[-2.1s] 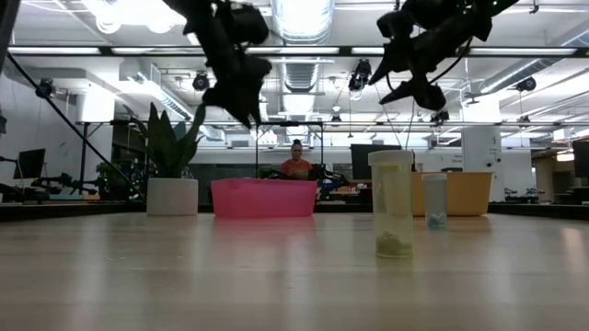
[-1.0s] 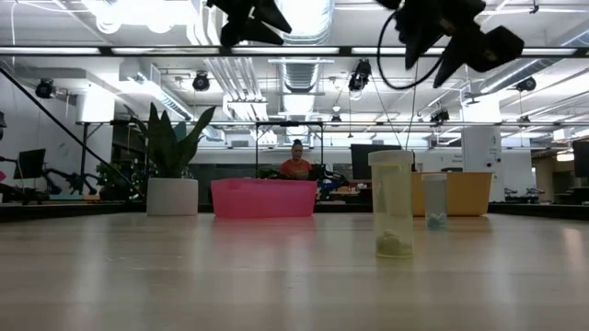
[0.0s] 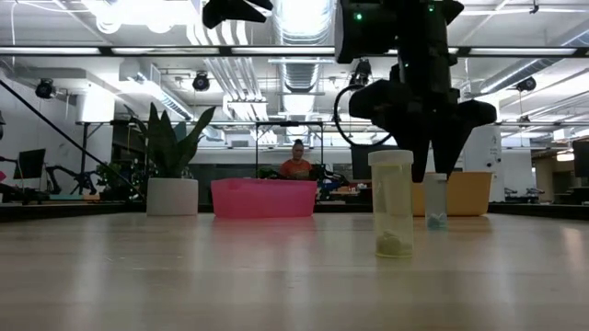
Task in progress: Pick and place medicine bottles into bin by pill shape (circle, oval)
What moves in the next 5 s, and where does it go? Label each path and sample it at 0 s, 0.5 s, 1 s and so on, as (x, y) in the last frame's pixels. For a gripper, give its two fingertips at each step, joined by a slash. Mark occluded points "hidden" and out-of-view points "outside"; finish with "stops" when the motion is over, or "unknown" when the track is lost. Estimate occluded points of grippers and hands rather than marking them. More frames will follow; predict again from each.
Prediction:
clear pill bottle with blue pills: (435, 201) (427, 182) (418, 162) (379, 130) (343, 121) (313, 140) (287, 157) (278, 172) (275, 181) hidden hidden
robot's left gripper: (265, 19)/(270, 9) (264, 22)/(269, 12) (264, 23)/(270, 12) (272, 2)/outside outside outside outside outside outside outside outside
robot's right gripper: (423, 182)/(445, 183) (431, 188)/(445, 188) (427, 166)/(438, 168) (374, 116)/(382, 120) (347, 109)/(353, 112) (310, 128)/(316, 132) (285, 143)/(291, 147) (279, 165)/(285, 168) (275, 174)/(281, 177) (279, 184)/(285, 186) (285, 188)/(294, 189)

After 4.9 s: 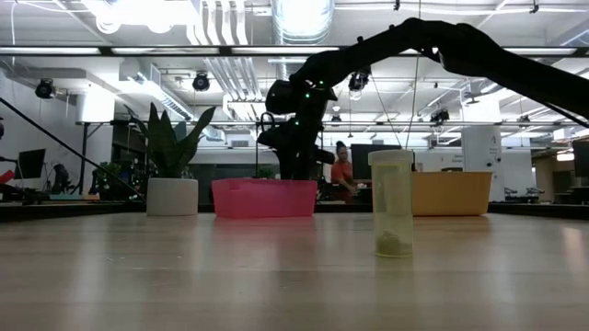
robot's right gripper: (285, 188)/(293, 189) (284, 187)/(295, 189) (286, 131)/(296, 136) (295, 90)/(302, 95) (303, 85)/(310, 89) (337, 42)/(342, 49) outside outside (478, 42)/(474, 50) (446, 32)/(441, 39) (448, 38)/(444, 46)

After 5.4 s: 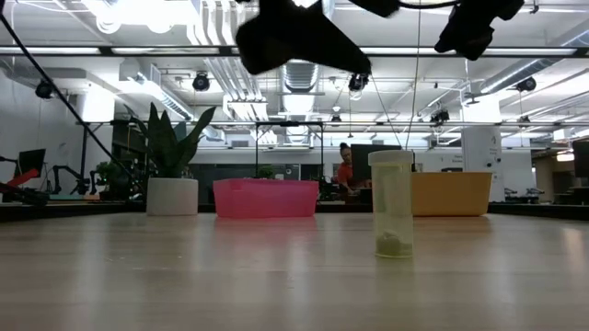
yellow translucent pill bottle: (392, 204) (392, 204) (392, 204) (392, 204) (391, 203) (387, 174) (332, 132) (302, 137) (284, 156) (272, 177) (266, 183)
robot's left gripper: (360, 60)/(382, 11) (390, 110)/(418, 73) (383, 136)/(410, 106) (374, 164)/(399, 144) (395, 177)/(418, 163) (404, 156)/(415, 147) (336, 106)/(344, 101) (303, 126)/(310, 125) (285, 144)/(293, 143) (272, 165)/(280, 165) (262, 176)/(270, 175)
robot's right gripper: (444, 41)/(440, 49) (439, 52)/(435, 60) (438, 56)/(435, 64) (438, 56)/(435, 64) (439, 57)/(435, 65) (439, 57)/(435, 65) (437, 56)/(434, 63) (433, 58)/(431, 66) (420, 62)/(420, 68) (415, 68)/(415, 73) (413, 69)/(414, 75)

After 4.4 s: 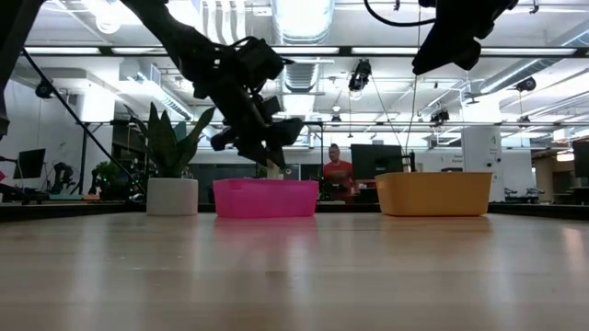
robot's left gripper: (273, 163)/(281, 163) (264, 174)/(271, 173) (263, 176)/(270, 175) (265, 182)/(273, 181) (263, 181)/(274, 180) (266, 164)/(279, 161) (281, 70)/(291, 60) (286, 6)/outside outside outside outside
robot's right gripper: (415, 68)/(416, 73) (413, 68)/(414, 74) (412, 69)/(413, 75) (410, 67)/(411, 73) (410, 67)/(411, 73) (410, 67)/(412, 73) (412, 65)/(414, 72) (442, 21)/(445, 35) outside outside outside

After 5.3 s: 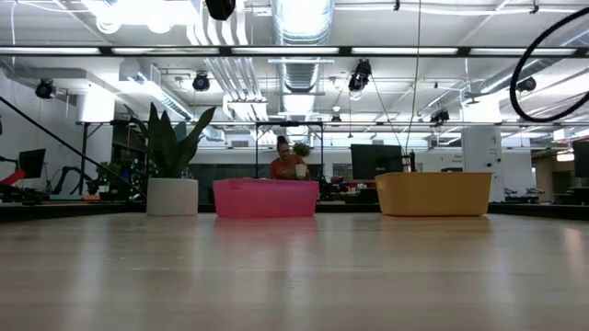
pale yellow pill bottle: hidden hidden hidden hidden hidden (431, 61) (372, 63) (323, 85) (309, 114) (301, 137) (298, 160)
robot's right gripper: outside outside outside outside outside (521, 44)/(535, 52) (361, 53)/(371, 60) (317, 74)/(325, 80) (304, 103)/(312, 109) (294, 137)/(302, 142) (290, 159)/(298, 163)

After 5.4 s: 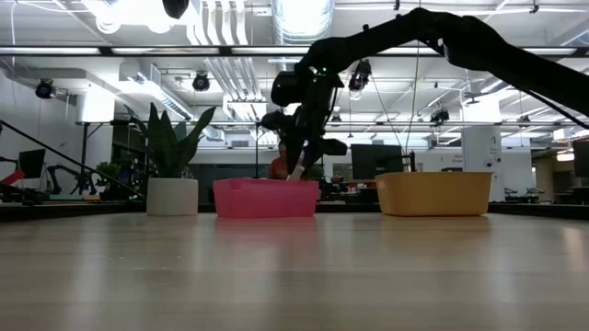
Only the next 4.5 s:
robot's right gripper: (292, 173)/(300, 176) (294, 176)/(301, 178) (296, 180)/(303, 182) (294, 183)/(308, 186) (292, 152)/(307, 157) (284, 72)/(296, 85) outside/(319, 18) outside outside (418, 7)/(414, 18)

